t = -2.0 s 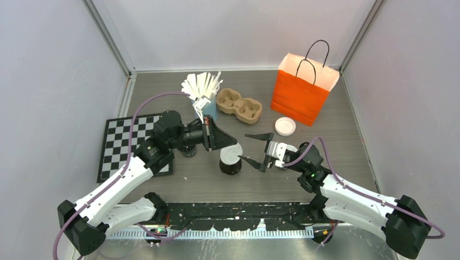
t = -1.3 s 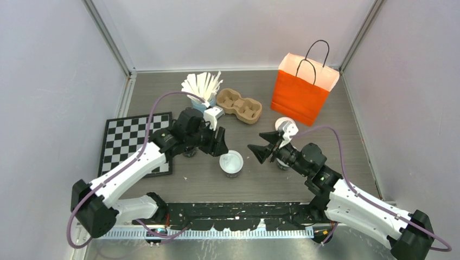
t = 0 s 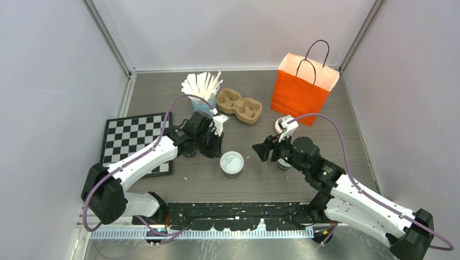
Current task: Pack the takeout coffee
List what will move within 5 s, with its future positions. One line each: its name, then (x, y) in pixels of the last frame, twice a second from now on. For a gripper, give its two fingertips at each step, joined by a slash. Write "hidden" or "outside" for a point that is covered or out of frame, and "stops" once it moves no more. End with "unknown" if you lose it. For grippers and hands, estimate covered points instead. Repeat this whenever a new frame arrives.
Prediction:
white cup lid: (231, 162) (231, 162) (231, 162) (231, 161) (231, 159) (230, 154) (227, 155) (225, 154) (223, 162) (219, 161) (217, 157)
robot's left gripper: (221, 155)/(221, 155) (219, 150)/(224, 153) (217, 155)/(222, 158) (213, 152)/(219, 155) (213, 152)/(219, 155) (215, 149)/(222, 153) (219, 150)/(219, 150) (217, 148)/(217, 148) (215, 156)/(216, 156) (213, 154)/(217, 157) (195, 120)/(207, 126)
robot's right gripper: (253, 146)/(265, 141) (254, 145)/(265, 140) (242, 155)/(252, 154) (240, 156)/(243, 156) (242, 154)/(242, 154) (242, 149)/(242, 149) (235, 150)/(245, 143) (240, 175)/(238, 158) (235, 176)/(231, 167) (226, 172)/(226, 172) (218, 161)/(218, 161)

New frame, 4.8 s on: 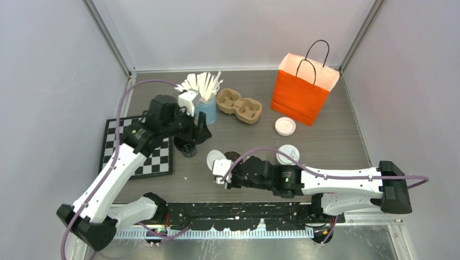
white cup lid: (216, 160) (219, 150) (222, 152) (225, 154) (226, 154) (226, 154) (226, 153) (226, 154) (224, 154) (229, 159) (231, 161)
robot's left gripper: (198, 129)/(211, 135) (207, 136)/(215, 143) (209, 151)/(216, 154) (212, 156)/(218, 156) (216, 150)/(220, 149) (217, 151)/(220, 151) (219, 152)/(220, 152) (219, 152)/(220, 152) (215, 151)/(216, 151) (220, 155)/(222, 156) (224, 154)/(226, 154)
robot's right gripper: (217, 172)/(217, 171) (219, 149)/(219, 148) (226, 151)/(226, 151) (227, 150)/(227, 150) (228, 149)/(228, 149) (228, 149)/(228, 149) (228, 149)/(228, 149) (228, 149)/(228, 150) (234, 146)/(238, 148) (250, 146)/(259, 147) (259, 149)/(269, 150)

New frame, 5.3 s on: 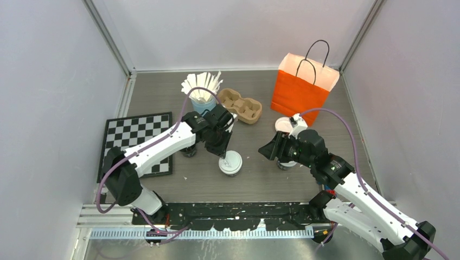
robot's left gripper: (222, 156)/(224, 156) (222, 156)/(224, 156) (225, 153)/(226, 154) (223, 154)/(225, 155) (223, 154)/(225, 155) (224, 154)/(227, 155) (221, 152)/(228, 156) (209, 148)/(219, 151) (215, 157)/(222, 158) stops
robot's right gripper: (260, 150)/(269, 151) (259, 150)/(269, 151) (254, 154)/(264, 155) (251, 153)/(261, 154) (250, 154)/(259, 155) (248, 155)/(258, 156) (245, 158)/(255, 158) (239, 157)/(245, 156) (231, 159)/(237, 158) (233, 150)/(245, 148) (234, 154)/(245, 152)

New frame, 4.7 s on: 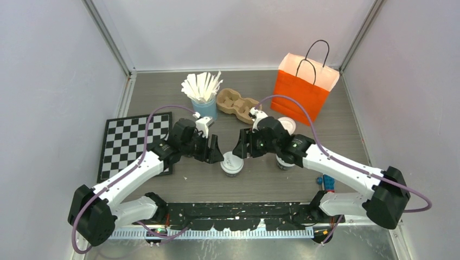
robot's left gripper: (214, 155)/(223, 158) (215, 158)/(225, 161) (219, 159)/(228, 162) (221, 159)/(229, 160) (225, 160)/(230, 160) (228, 160)/(232, 159) (220, 157)/(227, 157) (221, 159)/(228, 159) (225, 161)/(231, 161) (227, 160)/(232, 160) (229, 159)/(233, 160)
robot's right gripper: (234, 152)/(246, 150) (234, 155)/(244, 153) (232, 157)/(241, 156) (231, 158)/(240, 156) (233, 157)/(241, 156) (235, 157)/(242, 156) (235, 157)/(241, 156) (235, 159)/(241, 157) (235, 160)/(241, 157) (234, 158)/(245, 156) (243, 149)/(254, 151)

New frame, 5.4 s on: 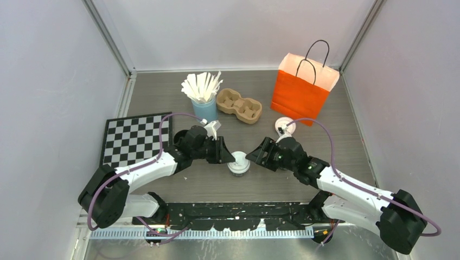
black coffee cup: (239, 164) (237, 162) (237, 161) (237, 160) (238, 160) (242, 161) (249, 158) (265, 153) (265, 159) (265, 158) (267, 154)
white cup lid: (239, 162) (237, 159) (236, 159) (236, 158) (237, 157) (242, 158) (249, 155) (265, 149) (258, 151) stops
robot's left gripper: (229, 159)/(233, 159) (227, 157)/(231, 156) (226, 155)/(230, 155) (226, 154)/(230, 154) (228, 154)/(232, 155) (233, 154)/(237, 155) (241, 151)/(245, 151) (258, 142)/(262, 143) (253, 135)/(263, 137) (251, 142)/(259, 148) (253, 151)/(259, 157)
robot's right gripper: (247, 157)/(256, 162) (236, 163)/(246, 167) (237, 159)/(244, 163) (238, 159)/(243, 162) (246, 148)/(256, 150) (247, 154)/(252, 155) (257, 145)/(270, 146) (272, 143)/(287, 145) (271, 144)/(288, 146) (274, 146)/(289, 148) (275, 146)/(290, 148)

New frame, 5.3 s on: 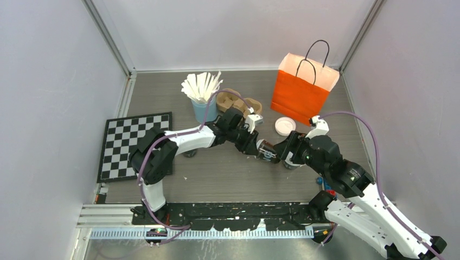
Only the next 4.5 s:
black coffee cup: (268, 152) (259, 146) (248, 137) (252, 135) (258, 135) stops
white cup lid: (259, 149) (254, 142) (247, 133) (252, 130) (258, 131) stops
robot's left gripper: (255, 151)/(258, 154) (250, 145)/(253, 147) (241, 138)/(242, 142) (248, 136)/(248, 139) (255, 135)/(254, 141) (256, 136)/(255, 144) (254, 124)/(260, 139) (203, 130)/(223, 144) (186, 150)/(204, 162) (183, 154)/(201, 160)
robot's right gripper: (274, 147)/(290, 149) (275, 147)/(290, 149) (298, 139)/(311, 144) (311, 138)/(323, 145) (313, 138)/(325, 145) (313, 138)/(325, 144) (303, 138)/(319, 145) (302, 105)/(327, 113) (337, 78)/(355, 91) (330, 73)/(344, 84)

